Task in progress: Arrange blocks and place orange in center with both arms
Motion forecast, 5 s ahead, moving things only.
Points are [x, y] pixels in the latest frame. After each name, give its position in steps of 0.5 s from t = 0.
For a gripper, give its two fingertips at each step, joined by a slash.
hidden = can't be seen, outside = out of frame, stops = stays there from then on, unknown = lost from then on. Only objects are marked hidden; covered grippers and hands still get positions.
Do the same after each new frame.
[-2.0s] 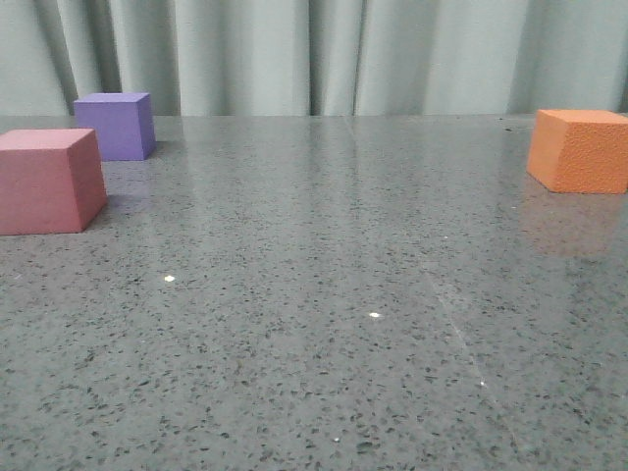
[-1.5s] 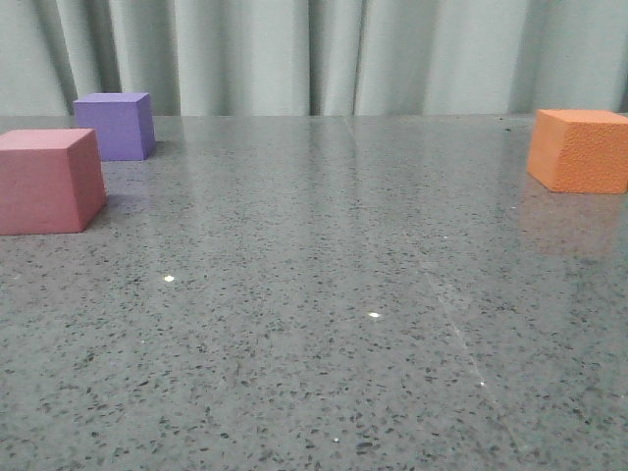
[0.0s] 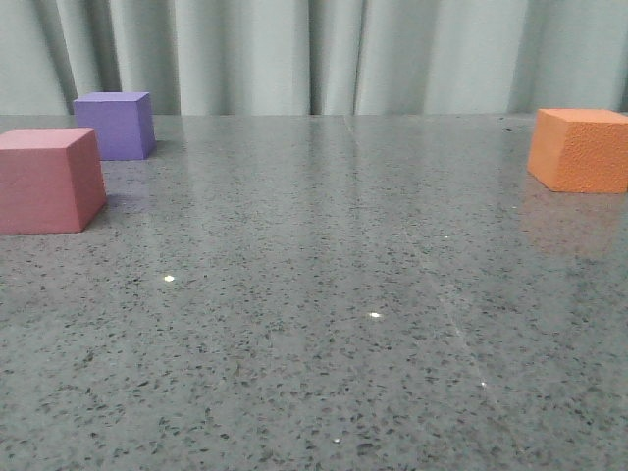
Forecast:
orange block: [581, 151] [581, 151] [581, 151] [581, 151] [581, 151] [581, 151] [581, 151] [582, 151] [583, 150] [557, 101] [395, 75]
robot's right gripper: outside outside outside outside outside [567, 54]/outside [558, 103]/outside [545, 140]/[613, 147] [549, 143]/[606, 149] [516, 93]/[572, 98] [358, 68]/[412, 75]

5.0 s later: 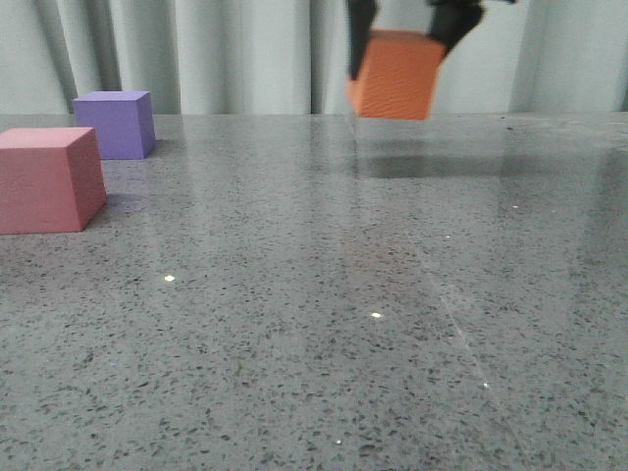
orange block: [395, 75] [304, 121] [296, 142] [291, 145] stops
robot's left gripper: outside outside outside outside outside outside outside outside outside outside [262, 21]/[285, 34]
robot's right gripper: [358, 68]/[412, 75] [268, 121]/[321, 131] [262, 128]/[319, 139] [257, 116]/[321, 129] [258, 4]/[328, 28] outside/[348, 3] outside outside outside outside outside

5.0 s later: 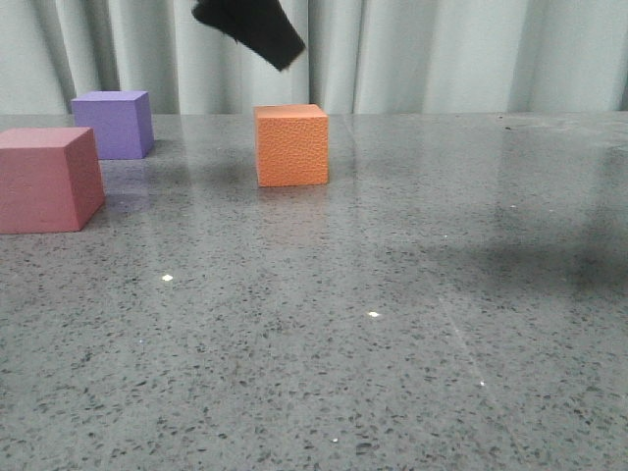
orange block: [291, 145] [291, 145] [291, 145] [291, 144] [268, 99] [196, 32] [100, 7] [43, 25] [53, 71] [81, 124] [87, 137]
robot's left gripper: [262, 21]/[285, 34] [271, 76]/[296, 94] [275, 120]/[298, 138] [279, 123]/[294, 134] [274, 91]/[295, 95] outside outside outside [20, 98]/[76, 94] [59, 131]/[110, 124] [62, 132]/[112, 126]

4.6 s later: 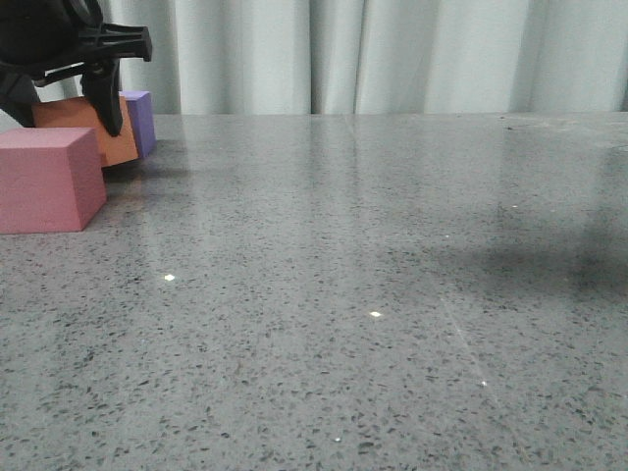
robot's left gripper: [61, 131]/[111, 125] [61, 132]/[113, 126] [57, 135]/[127, 125] [13, 4]/outside outside outside outside outside outside outside outside

